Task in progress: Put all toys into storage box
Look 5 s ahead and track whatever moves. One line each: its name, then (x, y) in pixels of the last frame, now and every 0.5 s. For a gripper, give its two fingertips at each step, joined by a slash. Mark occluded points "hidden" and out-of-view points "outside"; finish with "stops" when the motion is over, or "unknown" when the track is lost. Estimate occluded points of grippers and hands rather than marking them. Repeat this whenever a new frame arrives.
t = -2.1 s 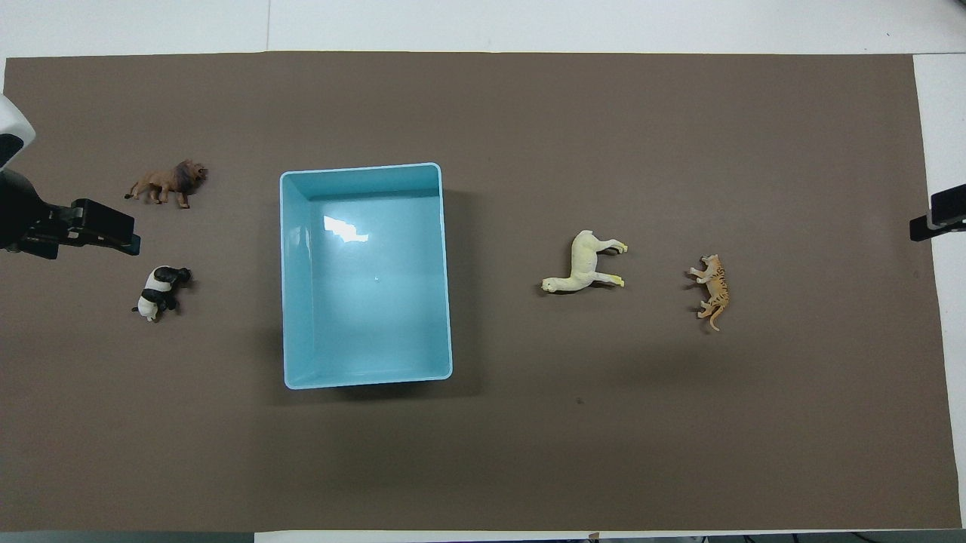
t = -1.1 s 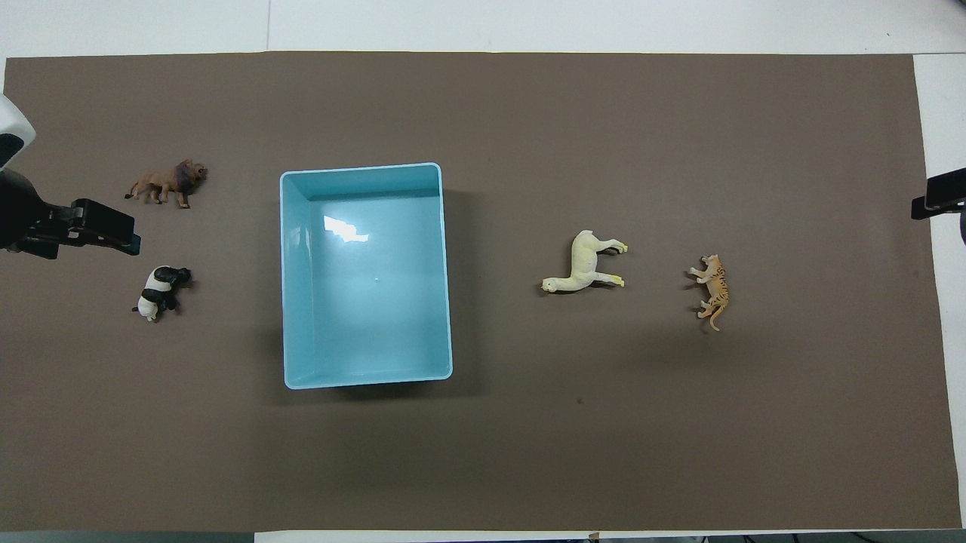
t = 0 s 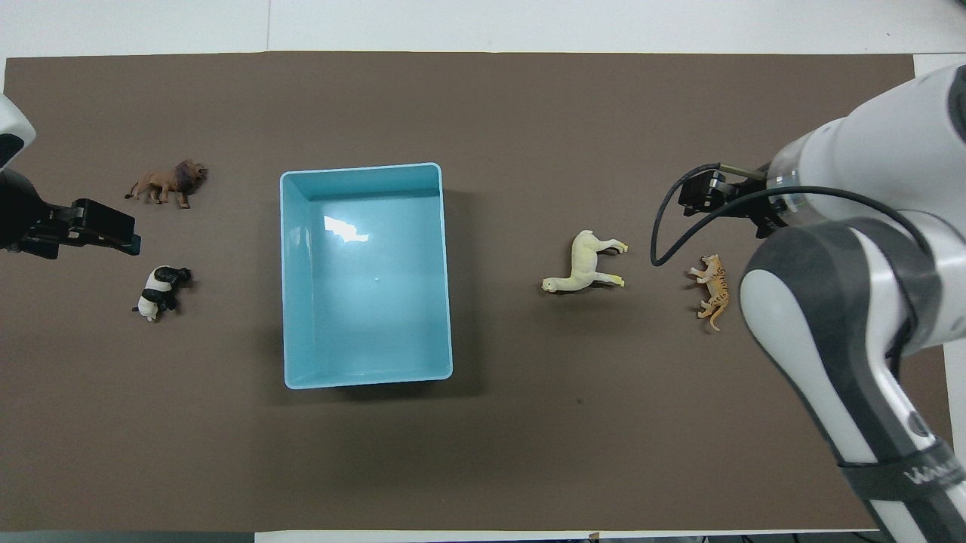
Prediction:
cream toy llama: (586, 264) (586, 264) (586, 264) (586, 264) (586, 264) (586, 264) (586, 264) (586, 264) (587, 267) (600, 253) (643, 220)
robot's left gripper: (127, 245)/(48, 250) (127, 245)/(48, 250) (127, 245)/(48, 250) (127, 245)/(48, 250) (127, 245)/(48, 250) (127, 245)/(48, 250) (137, 249)/(59, 258) (138, 264)/(73, 265) (157, 269)/(100, 269) (187, 285)/(134, 283) (176, 279)/(143, 279)
robot's right gripper: (754, 228)/(687, 208) (690, 230)/(632, 207) (654, 233)/(601, 207) (629, 247)/(581, 216) (628, 255)/(582, 224) (632, 255)/(581, 234) (628, 264)/(575, 248) (617, 268)/(566, 256) (607, 265)/(574, 257) (606, 252)/(583, 246) (681, 202)/(652, 196)

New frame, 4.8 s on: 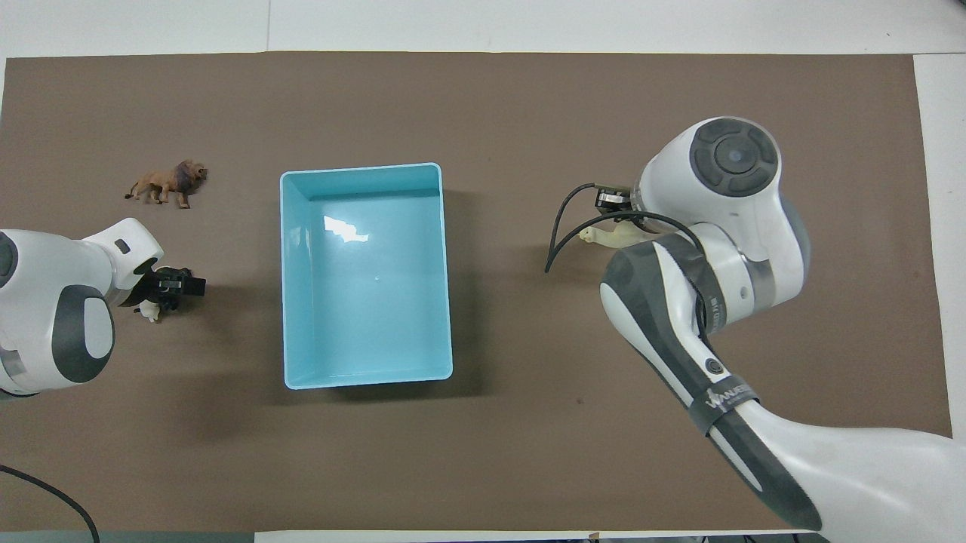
black and white toy panda: (162, 291) (166, 274) (278, 268) (321, 279) (346, 285) hidden hidden (343, 282) stops
cream toy llama: (623, 226) (679, 208) (675, 209) (628, 216) (512, 236) hidden hidden (386, 323) stops
brown toy lion: (171, 183) (171, 183) hidden hidden (171, 183) (171, 183) (171, 183) (171, 183) (158, 175) (260, 204) (344, 230)
robot's left gripper: (191, 285)/(144, 283) (164, 255)/(139, 259) (314, 249)/(289, 260) (266, 229)/(210, 263) (116, 185)/(92, 238) (124, 150)/(131, 204) (150, 148)/(157, 200) (159, 162)/(160, 202) (148, 170)/(145, 191) (251, 175)/(241, 198) (342, 213)/(326, 252)
robot's right gripper: (652, 215)/(625, 209) (706, 197)/(676, 192) (715, 196)/(684, 191) (706, 198)/(675, 192) (530, 226)/(499, 219) (390, 275)/(364, 269) (394, 304)/(340, 285) (584, 201)/(515, 181) (712, 188)/(653, 189) (749, 239)/(695, 243) (734, 254)/(681, 264)

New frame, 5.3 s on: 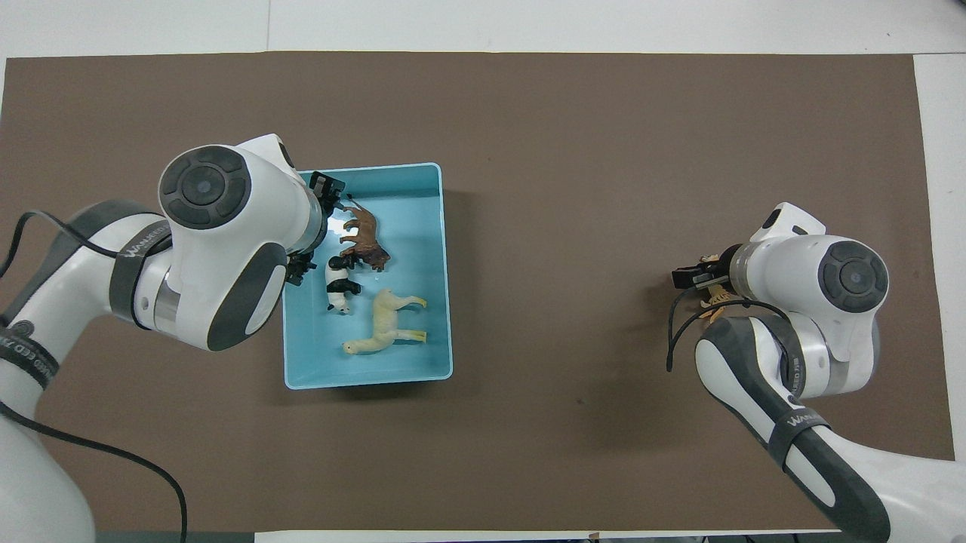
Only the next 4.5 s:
orange toy tiger: (715, 290) (714, 289) (691, 274) (518, 262) hidden hidden (370, 281) stops
robot's left gripper: (309, 204)/(281, 259) (176, 244)/(103, 275) (159, 254)/(80, 263) (167, 251)/(93, 263) (159, 260)/(84, 266) (149, 266)/(71, 270) (141, 261)/(63, 260) (142, 259)/(64, 258) (141, 258)/(63, 256) (144, 250)/(65, 247)
robot's right gripper: (731, 261)/(680, 275) (717, 264)/(688, 272) (682, 232)/(648, 237) (492, 231)/(453, 232) (401, 276)/(365, 276) (424, 270)/(363, 264) (668, 122)/(594, 124) (897, 115)/(816, 115) (964, 206)/(879, 199) (947, 212)/(867, 204)

